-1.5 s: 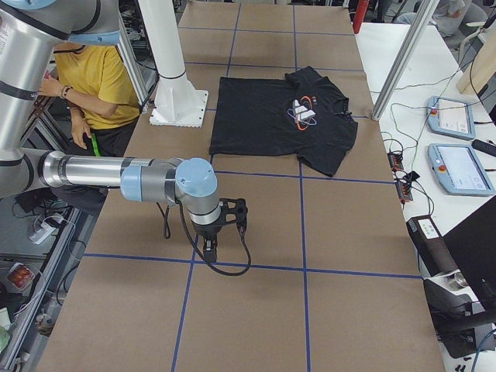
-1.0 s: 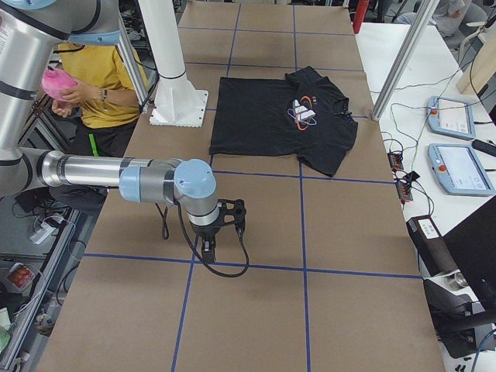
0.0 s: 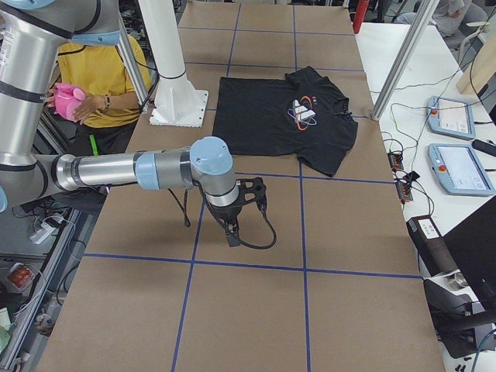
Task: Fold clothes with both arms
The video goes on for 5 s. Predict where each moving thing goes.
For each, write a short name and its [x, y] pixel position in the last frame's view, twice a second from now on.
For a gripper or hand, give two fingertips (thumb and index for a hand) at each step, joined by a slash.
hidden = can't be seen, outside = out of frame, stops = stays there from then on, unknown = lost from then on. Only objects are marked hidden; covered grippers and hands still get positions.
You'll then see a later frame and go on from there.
pink plush toy: [68, 101] [69, 101] [70, 102] [71, 102] [71, 99] [71, 96] [72, 96] [75, 99] [81, 102] [82, 101] [79, 96]
hand on the left: [57, 90]/[56, 102] outside outside outside outside outside [58, 85]/[58, 99] [63, 89]/[63, 103] [71, 92]/[70, 105] [72, 93]/[71, 105] [67, 92]/[69, 104]
hand on the right: [84, 93]/[74, 111] [81, 87]/[73, 102] [79, 81]/[72, 93] [78, 76]/[71, 87] [81, 78]/[72, 88] [84, 79]/[73, 89] [85, 80]/[73, 90] [86, 84]/[76, 95] [93, 91]/[84, 101] [94, 91]/[87, 101] [91, 83]/[84, 96]
robot's left gripper: outside outside outside outside outside/[290, 5] [299, 1]/[292, 7] [303, 6]/[297, 11] stops
robot's right gripper: [234, 216]/[237, 243] [253, 203]/[260, 229] [265, 189]/[272, 215] [282, 175]/[289, 199] [308, 171]/[314, 193] [318, 165]/[320, 184] [325, 160]/[325, 175] [330, 162]/[330, 175] [330, 167]/[331, 178] [331, 172]/[331, 172] [334, 160]/[334, 160]

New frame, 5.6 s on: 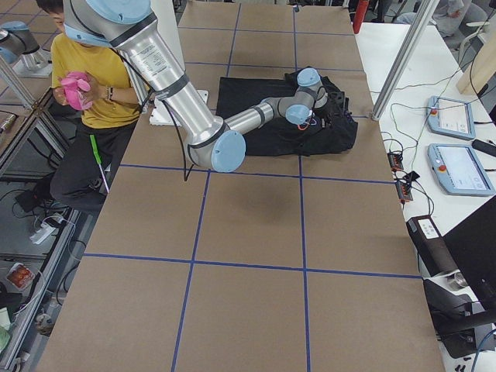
pink plush toy: [76, 90] [76, 97] [77, 103] [80, 105] [82, 114] [83, 127] [84, 139] [80, 185] hidden hidden hidden
hand on the left: [62, 90]/[65, 102] [64, 96]/[68, 108] [65, 102]/[71, 115] [65, 105]/[74, 117] [65, 115]/[73, 128] [65, 129]/[72, 141] [64, 143]/[71, 155] [72, 172]/[73, 183] outside outside outside
hand on the right: [87, 74]/[80, 90] [84, 80]/[76, 93] [82, 86]/[73, 96] [84, 90]/[77, 101] [88, 104]/[82, 115] [93, 121]/[88, 132] [98, 138]/[94, 150] outside outside outside outside
robot's left gripper: [303, 8]/[297, 13] [303, 8]/[297, 13] [303, 8]/[297, 13] [303, 8]/[297, 14] [305, 10]/[300, 16] [312, 23]/[312, 29] [313, 48]/[314, 54] [311, 58]/[312, 64] [309, 67]/[309, 71] [309, 67]/[309, 72] [312, 64]/[312, 69]
robot's right gripper: [330, 128]/[330, 128] [328, 125]/[328, 125] [326, 120]/[326, 120] [327, 119]/[327, 120] [330, 113]/[329, 125] [321, 125]/[321, 140] [301, 149]/[304, 166] [294, 163]/[298, 182] stops

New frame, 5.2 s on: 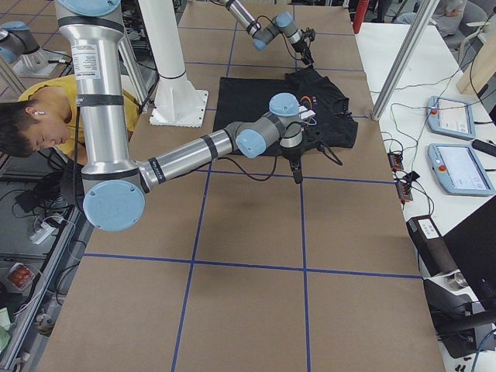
pink plush toy: hidden hidden [79, 156] [79, 147] [80, 130] [85, 121] [87, 111] [83, 98] [81, 97] [78, 99] [75, 100]
hand on the left: outside [85, 163]/[82, 174] [76, 150]/[71, 159] [72, 129]/[67, 137] [76, 107]/[75, 116] [77, 107]/[77, 119] [76, 107]/[76, 121] [73, 96]/[77, 108] [71, 96]/[76, 109] [69, 98]/[74, 111] [68, 100]/[72, 114]
robot's left gripper: [312, 64]/[311, 68] [311, 64]/[310, 69] [310, 65]/[310, 69] [310, 66]/[310, 69] [310, 66]/[310, 69] [310, 66]/[310, 69] [310, 68]/[310, 68] [310, 67]/[310, 67] [315, 64]/[315, 64] [315, 76]/[315, 76] [313, 91]/[313, 91]

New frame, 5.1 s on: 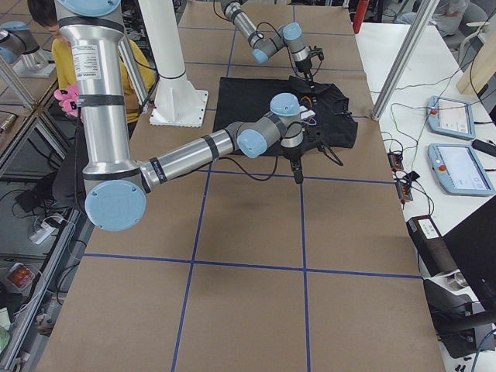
pink plush toy: [75, 100] [79, 104] [82, 108] [86, 112] [93, 118] [101, 124] [108, 129] [107, 132] [106, 138] stops
hand on the left: [67, 101]/[72, 114] [71, 105]/[74, 118] [74, 108]/[77, 122] [77, 112]/[79, 126] [83, 116]/[83, 128] [90, 119]/[86, 131] [96, 122]/[90, 133] [107, 125]/[101, 135] [114, 130]/[110, 139] outside outside
robot's left gripper: [313, 91]/[313, 91] [313, 79]/[314, 85] [294, 56]/[292, 62] [271, 58]/[270, 62] [248, 70]/[246, 75] [233, 74]/[231, 79] [224, 76]/[222, 82] [221, 77]/[219, 83] stops
robot's right gripper: [295, 164]/[300, 182] [297, 158]/[299, 176] [282, 136]/[281, 156] [257, 125]/[253, 142] [239, 126]/[235, 143] [236, 125]/[232, 141] [236, 124]/[232, 140] stops

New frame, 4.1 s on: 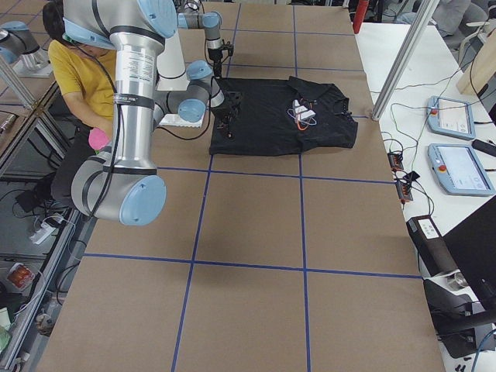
pink plush toy: [105, 139] [107, 140] [108, 140] [108, 140] [108, 141] [107, 140] [104, 138] [99, 131] [90, 118] [82, 105] [80, 103]
hand on the left: [115, 132]/[112, 140] outside outside outside outside outside outside [104, 125]/[99, 136] [88, 113]/[88, 125] [73, 102]/[77, 114] [68, 100]/[74, 112]
robot's right gripper: [236, 122]/[232, 138] [236, 121]/[232, 137] [236, 121]/[232, 137] [236, 120]/[232, 137] [236, 120]/[232, 137] [236, 120]/[232, 136] [236, 121]/[232, 137] [233, 127]/[229, 143] [226, 131]/[221, 146] [219, 139]/[214, 155] [216, 145]/[212, 160]

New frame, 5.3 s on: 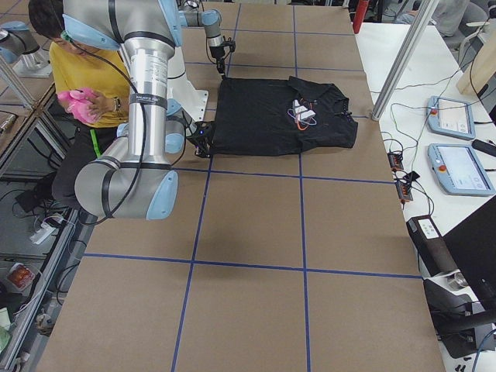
black T-shirt: [282, 117] [282, 117] [282, 116] [283, 113] [280, 110] [258, 107] [259, 110] [265, 113] [272, 117] [275, 117] [277, 116]
pink plush toy: [81, 105] [82, 109] [83, 112] [83, 119] [81, 128] [82, 145] [80, 145] [78, 141] [76, 136] [76, 133] [76, 130]
hand on the left: [68, 101]/[74, 112] [70, 102]/[75, 115] [74, 104]/[78, 117] [79, 108]/[79, 120] [81, 116]/[77, 127] [77, 135]/[70, 147] [76, 135]/[67, 146] [74, 130]/[64, 141] [73, 125]/[62, 135] [75, 121]/[65, 131] [78, 117]/[70, 128]
hand on the right: [93, 91]/[85, 104] [94, 94]/[89, 109] [92, 98]/[88, 111] [94, 106]/[88, 120] [96, 114]/[89, 129] outside outside outside [87, 126]/[79, 142] [86, 123]/[79, 139] [84, 119]/[78, 135]
robot's left gripper: [224, 80]/[224, 80] [224, 80]/[224, 80] [224, 80]/[224, 80] [224, 72]/[224, 72] [228, 54]/[228, 54] [216, 39]/[216, 39] [206, 40]/[206, 40] [231, 49]/[231, 49] [262, 50]/[262, 50] [278, 44]/[278, 44] [291, 53]/[291, 53]
robot's right gripper: [214, 148]/[212, 158] [211, 152]/[211, 153] [211, 148]/[211, 148] [212, 128]/[211, 128] [213, 113]/[213, 113] [190, 100]/[189, 100] [185, 97]/[185, 98] [207, 98]/[207, 98] [224, 100]/[224, 101] [241, 106]/[241, 106] [257, 104]/[257, 105]

